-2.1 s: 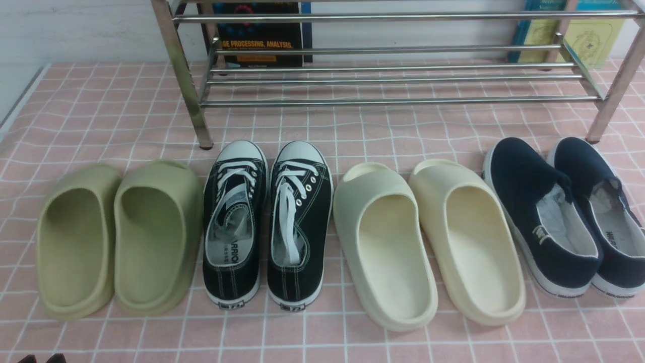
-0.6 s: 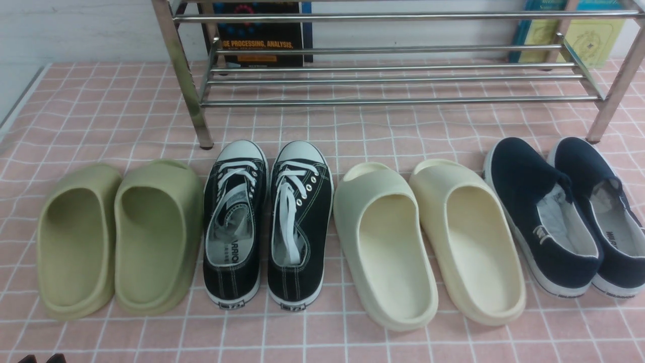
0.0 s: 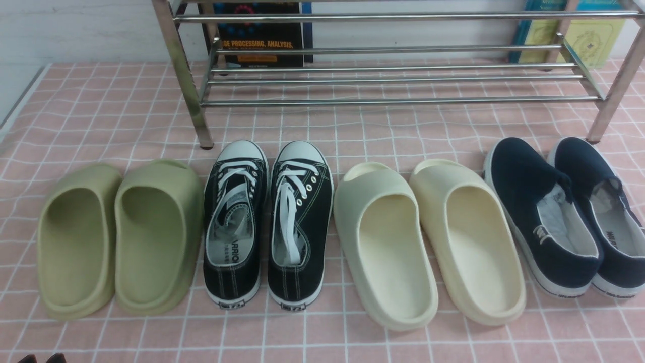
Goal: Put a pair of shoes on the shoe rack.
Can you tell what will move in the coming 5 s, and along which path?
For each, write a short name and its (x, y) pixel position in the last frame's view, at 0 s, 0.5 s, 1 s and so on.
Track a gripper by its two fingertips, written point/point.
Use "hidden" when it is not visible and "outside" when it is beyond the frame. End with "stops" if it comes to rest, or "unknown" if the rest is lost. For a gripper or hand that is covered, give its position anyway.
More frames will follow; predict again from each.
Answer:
navy slip-on shoe: (541, 218) (541, 218) (541, 218) (541, 218) (541, 218) (540, 217) (539, 217) (546, 183) (544, 158) (499, 81) (480, 58)
robot's right gripper: outside outside outside outside (595, 269)/(610, 266) (541, 258)/(576, 244) (544, 249)/(548, 248) (546, 192)/(549, 191) (543, 164)/(547, 163) (498, 104)/(501, 102) (476, 82)/(480, 80)

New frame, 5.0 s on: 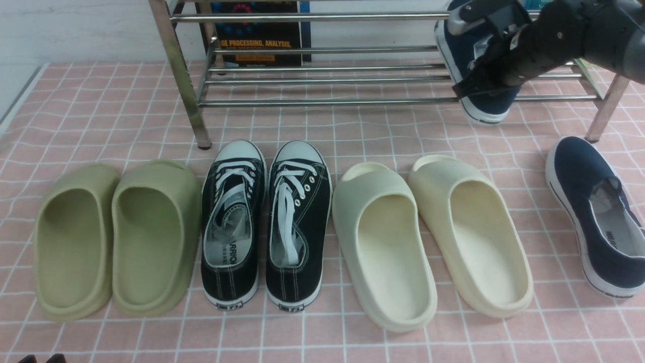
navy slip-on shoe: (600, 217) (600, 217) (600, 217) (603, 201) (613, 160) (588, 83) (548, 65) (538, 68) stops
robot's right gripper: (476, 82)/(480, 80) (503, 39)/(533, 28) (609, 124)/outside (592, 252)/(612, 251) (632, 213)/(635, 212) (591, 117)/(593, 116) (539, 93)/(541, 93) (528, 86)/(539, 83) (581, 24)/(604, 18) outside outside

